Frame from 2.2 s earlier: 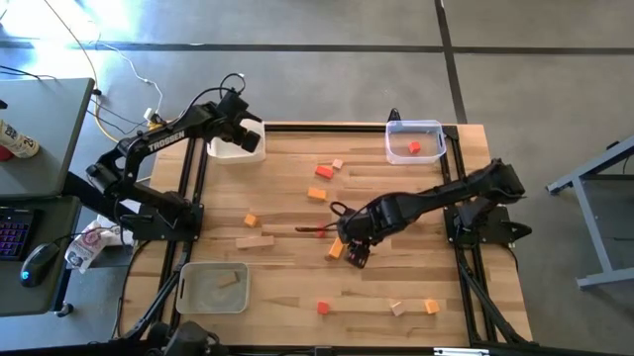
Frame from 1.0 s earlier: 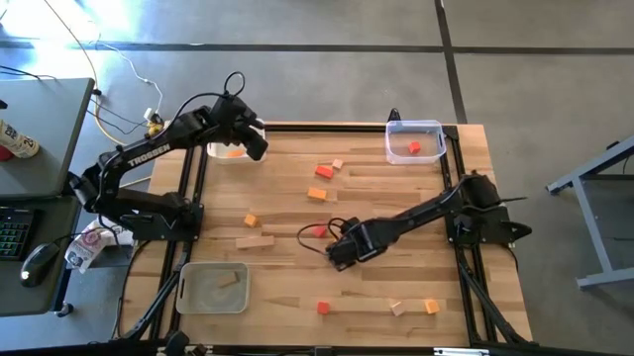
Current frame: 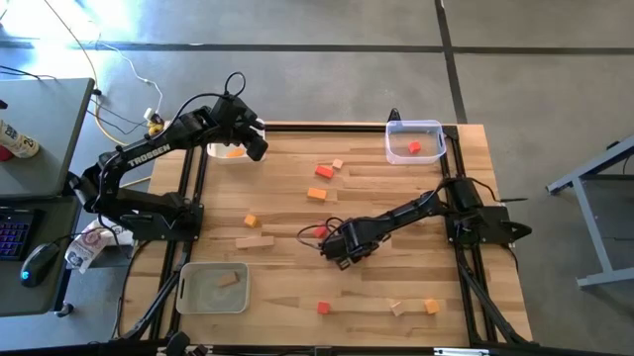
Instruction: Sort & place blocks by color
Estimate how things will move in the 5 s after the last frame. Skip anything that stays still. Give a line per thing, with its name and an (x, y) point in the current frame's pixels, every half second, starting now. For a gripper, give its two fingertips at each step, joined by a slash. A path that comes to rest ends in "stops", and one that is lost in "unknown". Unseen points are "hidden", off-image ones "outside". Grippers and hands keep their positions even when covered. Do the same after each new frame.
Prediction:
robot's left gripper: (256, 133)/(261, 137) (256, 133)/(261, 137) (256, 133)/(261, 137) (262, 132)/(267, 136) (275, 130)/(278, 136) (288, 154)/(289, 161) (292, 173)/(293, 184) (306, 179)/(306, 191) (311, 184)/(310, 196) stops
robot's right gripper: (360, 252)/(365, 248) (366, 244)/(371, 239) (378, 212)/(383, 207) (386, 173)/(391, 169) (402, 147)/(408, 143) (405, 139)/(410, 136) (403, 146)/(407, 143) (402, 148)/(408, 143) (401, 151)/(412, 144) (389, 151)/(399, 143) (378, 158)/(387, 149)

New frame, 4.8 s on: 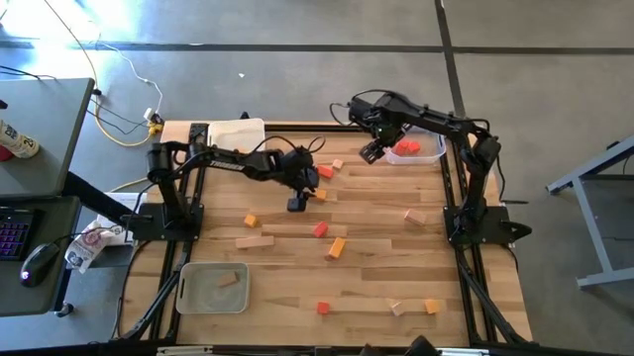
orange block: (317, 194) (317, 194) (317, 194) (311, 185) (302, 172) (276, 149) (252, 136) (251, 140) (251, 144) stops
robot's left gripper: (316, 184)/(315, 196) (315, 187)/(313, 198) (315, 191)/(313, 201) (311, 191)/(310, 196) (298, 171)/(299, 177) (269, 133)/(272, 138) (246, 135)/(250, 139) (237, 138)/(243, 142) (235, 138)/(245, 145) (241, 127)/(251, 135) (241, 128)/(250, 137)
robot's right gripper: (381, 155)/(391, 146) (376, 161)/(385, 152) (376, 162)/(386, 153) (376, 168)/(385, 158) (367, 167)/(375, 157) (340, 165)/(346, 154) (325, 169)/(330, 158) (322, 175)/(326, 164) (320, 177)/(324, 166) (321, 177)/(325, 166) (322, 178)/(325, 172)

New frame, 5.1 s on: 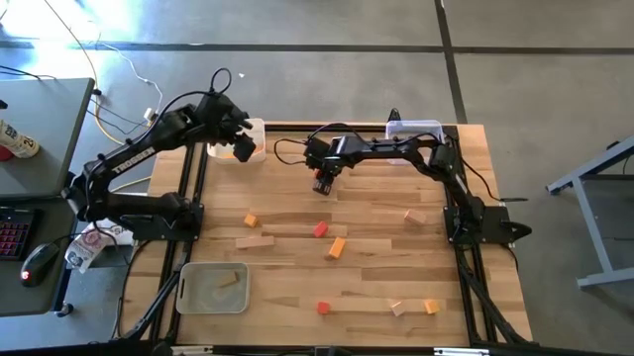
red block: (324, 171) hidden hidden hidden hidden hidden (430, 148) stops
robot's left gripper: (243, 131)/(252, 140) (253, 146)/(260, 157) (258, 154)/(263, 166) (256, 166)/(260, 179) (263, 173)/(265, 187) (271, 185)/(269, 199) (262, 205)/(258, 217) (255, 208)/(251, 220) (253, 210)/(249, 223) (252, 213)/(247, 225) (251, 216)/(248, 223)
robot's right gripper: (323, 178)/(325, 173) (330, 182)/(331, 177) (347, 174)/(349, 168) (379, 161)/(383, 156) (402, 143)/(407, 140) (416, 140)/(421, 138) (416, 140)/(426, 137) (412, 142)/(423, 139) stops

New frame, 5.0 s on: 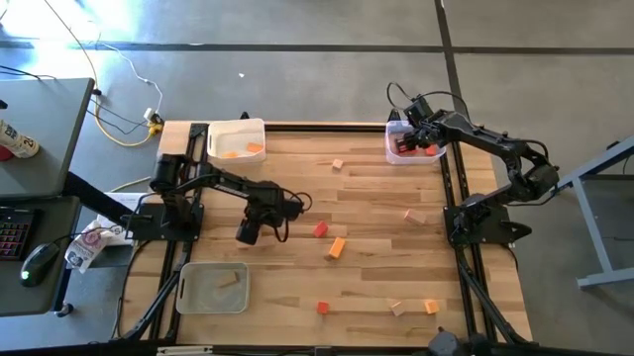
robot's left gripper: (251, 215)/(248, 223) (254, 215)/(252, 221) (258, 192)/(257, 199) (250, 151)/(253, 158) (243, 132)/(247, 137) (239, 135)/(244, 140) (241, 139)/(247, 144) (238, 139)/(248, 148) (256, 146)/(263, 156) (264, 157)/(269, 169) (265, 159)/(270, 171)
robot's right gripper: (409, 144)/(420, 141) (401, 143)/(412, 140) (383, 156)/(392, 151) (369, 172)/(378, 165) (373, 199)/(381, 191) (394, 216)/(405, 210) (407, 217)/(417, 210) (413, 217)/(423, 206) (414, 218)/(423, 206) (414, 221)/(421, 209) (417, 218)/(420, 214)

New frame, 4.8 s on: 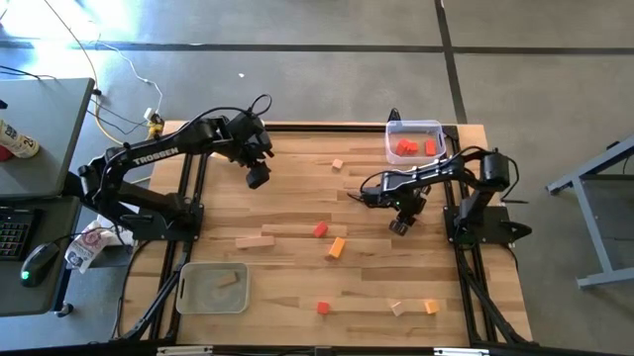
natural wood block: (415, 217) hidden hidden hidden (325, 180) (322, 175) (320, 170) (318, 170) (297, 189) (270, 215) (245, 246)
robot's left gripper: (265, 159)/(269, 171) (265, 159)/(270, 171) (274, 159)/(277, 171) (294, 166)/(294, 180) (306, 169)/(305, 183) (309, 167)/(309, 182) (315, 162)/(315, 177) (316, 169)/(315, 176) (297, 180)/(297, 187) (264, 216)/(263, 222) (231, 253)/(230, 259)
robot's right gripper: (416, 220)/(420, 213) (408, 217)/(411, 213) (373, 211)/(376, 206) (340, 197)/(342, 192) (322, 184)/(323, 178) (317, 177)/(318, 170) (317, 174)/(317, 167) (317, 176)/(318, 168) (319, 193)/(320, 177) (329, 212)/(327, 196) (338, 230)/(331, 214)

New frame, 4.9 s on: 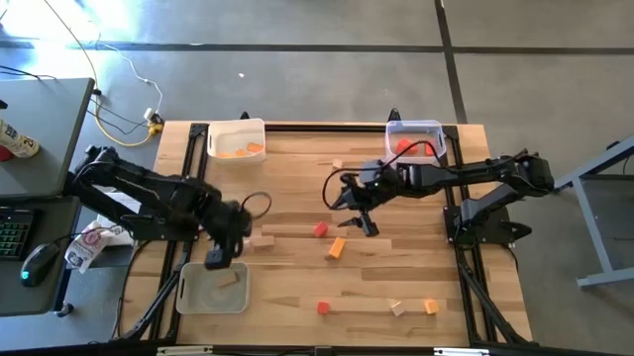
natural wood block: (245, 246) hidden hidden (214, 302) stops
orange block: (337, 247) (337, 247) (337, 247) (337, 247) (337, 247) (336, 247) (332, 244) (319, 226) (293, 193) (286, 182) (285, 178)
robot's left gripper: (237, 247)/(236, 253) (211, 276)/(211, 283) (202, 281)/(204, 290) (201, 280)/(203, 293) (209, 270)/(208, 280) (228, 234)/(227, 244) (239, 197)/(241, 207) (239, 178)/(243, 195) (254, 172)/(256, 190) (272, 173)/(274, 190) (282, 171)/(284, 186)
robot's right gripper: (337, 227)/(331, 211) (342, 242)/(333, 228) (345, 254)/(334, 242) (343, 255)/(333, 243) (343, 250)/(335, 240) (343, 250)/(336, 241) (339, 248)/(336, 241) (322, 237)/(320, 231) (296, 198)/(295, 190) (287, 183)/(287, 175) (286, 179)/(286, 171)

